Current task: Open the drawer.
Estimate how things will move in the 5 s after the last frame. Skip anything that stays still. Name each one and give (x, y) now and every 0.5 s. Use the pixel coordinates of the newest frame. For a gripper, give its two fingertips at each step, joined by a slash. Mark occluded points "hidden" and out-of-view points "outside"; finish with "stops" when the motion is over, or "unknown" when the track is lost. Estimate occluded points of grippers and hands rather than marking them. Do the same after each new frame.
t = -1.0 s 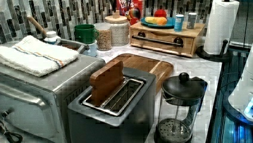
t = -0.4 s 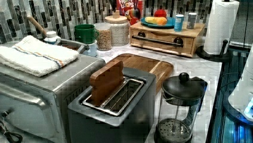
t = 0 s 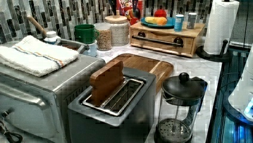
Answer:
robot gripper: (115, 16)/(134, 13) (124, 20)/(139, 16) (134, 24)/(144, 18) (142, 27)/(150, 20) (148, 26)/(156, 19) (147, 38)/(154, 30) (148, 44)/(154, 36) (150, 47)/(156, 39) (153, 53)/(159, 44) (151, 53)/(160, 45) (147, 55)/(156, 48)

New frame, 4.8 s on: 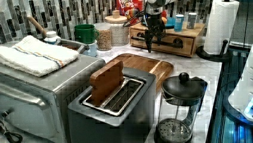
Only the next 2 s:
wooden drawer with black handle: (165, 39) (161, 41) (157, 45) (153, 50) (153, 50)
robot gripper: (150, 53)/(159, 46) (143, 58)/(153, 50) (135, 63)/(147, 55) (128, 68)/(140, 60) (128, 68)/(140, 60)

